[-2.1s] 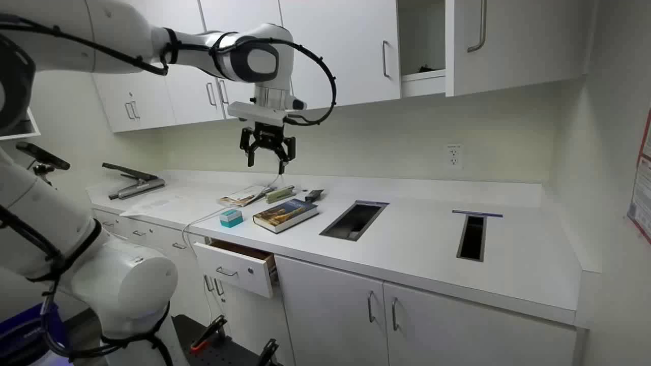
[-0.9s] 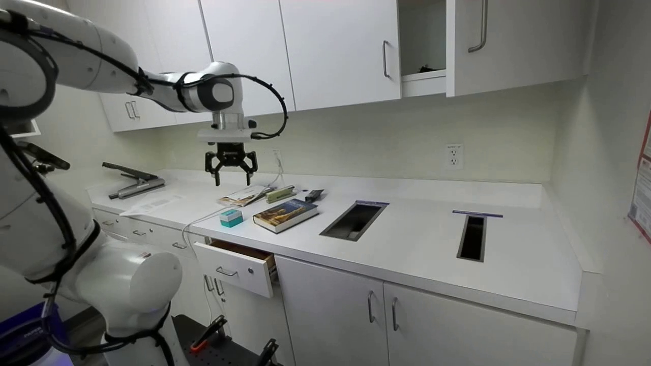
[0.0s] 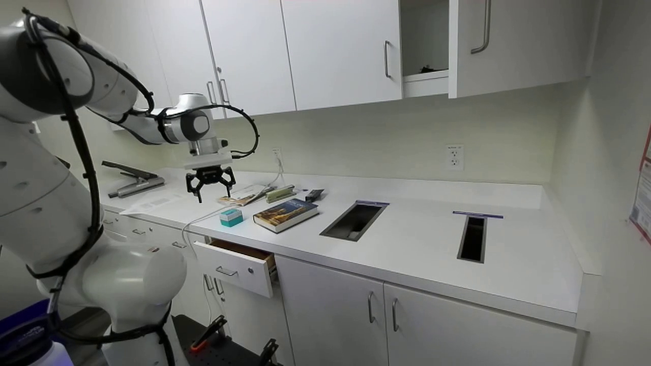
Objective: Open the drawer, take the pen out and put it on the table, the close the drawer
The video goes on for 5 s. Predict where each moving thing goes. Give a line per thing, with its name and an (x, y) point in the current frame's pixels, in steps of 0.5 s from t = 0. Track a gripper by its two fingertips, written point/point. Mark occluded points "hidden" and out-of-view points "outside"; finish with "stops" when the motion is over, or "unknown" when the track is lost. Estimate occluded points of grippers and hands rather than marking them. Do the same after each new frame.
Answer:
white drawer with wooden interior: (237, 265) (237, 265) (237, 265) (237, 265) (237, 265) (236, 266) (235, 268) (232, 270) (230, 272) (226, 274) (220, 279)
red pen: hidden hidden hidden hidden hidden hidden hidden hidden hidden (242, 266) (229, 275)
gripper: (228, 197)/(202, 202) (224, 199)/(200, 208) (220, 218)/(199, 228) (223, 234)/(205, 244) (225, 245)/(207, 255) (222, 251)/(208, 259) (215, 254)/(211, 257) (205, 261)/(200, 263) (204, 261)/(199, 264) (194, 268)/(189, 270) (177, 278)/(172, 281)

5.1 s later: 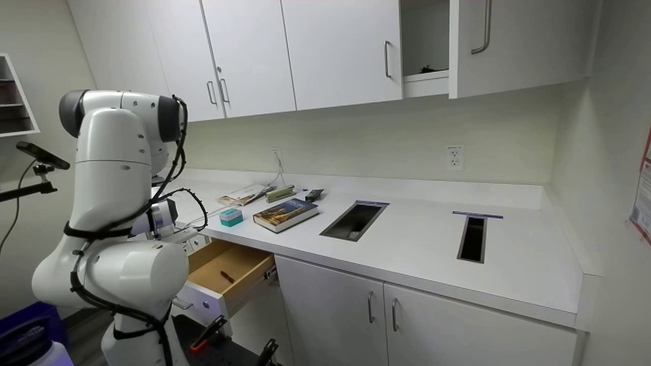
gripper: (176, 278)/(171, 282) (173, 279)/(164, 285) (168, 272)/(147, 285) (175, 258)/(152, 270) (212, 248)/(190, 261) (219, 250)/(198, 262) (223, 254)/(203, 266) (231, 261)/(212, 272) (229, 267)/(210, 278) (227, 273)/(213, 281) (223, 274)/(220, 276)

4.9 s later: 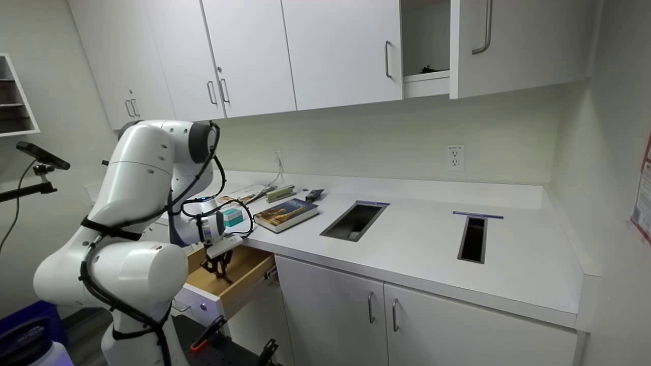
red pen: (226, 278) (226, 278) (217, 266) (216, 245) (228, 232) (234, 232) (270, 220) (298, 221) (324, 222) (349, 223) (372, 226)
gripper: (224, 274)/(218, 277) (223, 274)/(220, 276) (216, 263)/(212, 265) (216, 239)/(212, 241) (231, 224)/(227, 226) (237, 223)/(233, 225) (279, 210)/(276, 210) (315, 211)/(312, 211) (320, 209)/(318, 209) (364, 206)/(362, 204) (387, 224)/(386, 221)

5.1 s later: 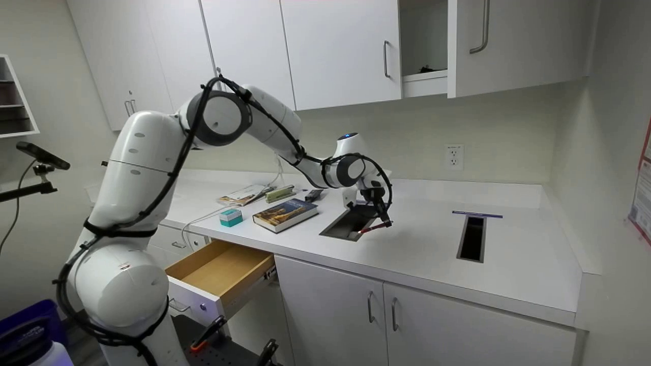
red pen: (374, 228) (382, 231) (386, 232) stops
gripper: (389, 225)/(388, 223) (398, 231)/(396, 226) (392, 222)/(387, 211) (359, 212)/(348, 204) (313, 209)/(298, 207) (269, 209)/(250, 211) (260, 212)/(241, 214) (247, 214)/(227, 217) (192, 232)/(166, 237) (180, 240)/(153, 245) (168, 246)/(141, 253)

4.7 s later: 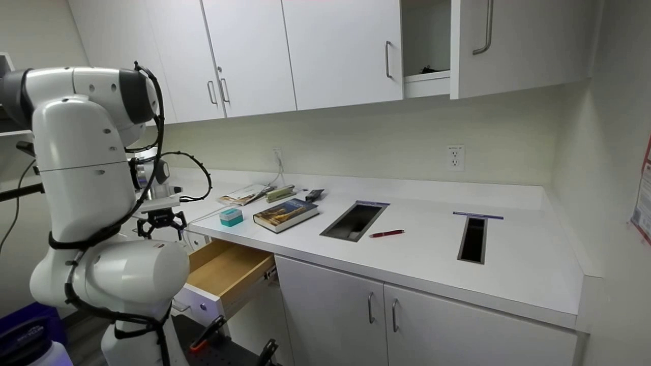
gripper: (180, 240)/(153, 246) (150, 256)/(120, 265) (143, 273)/(124, 282) (140, 290)/(138, 291) (143, 300)/(142, 300) (147, 298)/(147, 298) (157, 288)/(157, 288) (166, 278)/(166, 278) (178, 269)/(178, 270) (154, 272)/(154, 272) (142, 277)/(142, 278)

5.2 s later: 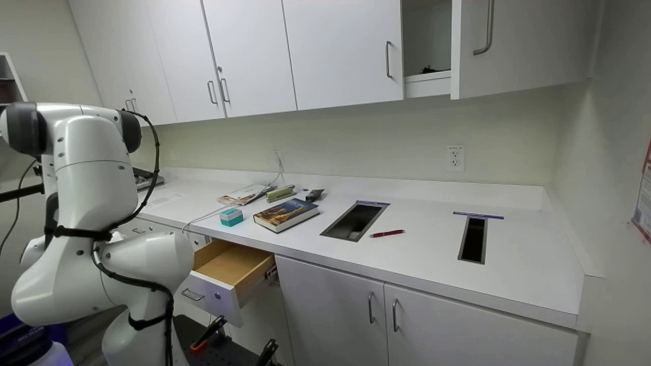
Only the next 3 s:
white drawer with wooden interior: (224, 277) (224, 276) (227, 274) (234, 269) (237, 266) (240, 263) (242, 261)
gripper: (157, 277)/(157, 277) (175, 279)/(175, 279) (188, 272)/(188, 272) (209, 264)/(210, 264) (231, 256)/(231, 256) (215, 262)/(216, 262) (192, 250)/(192, 251)

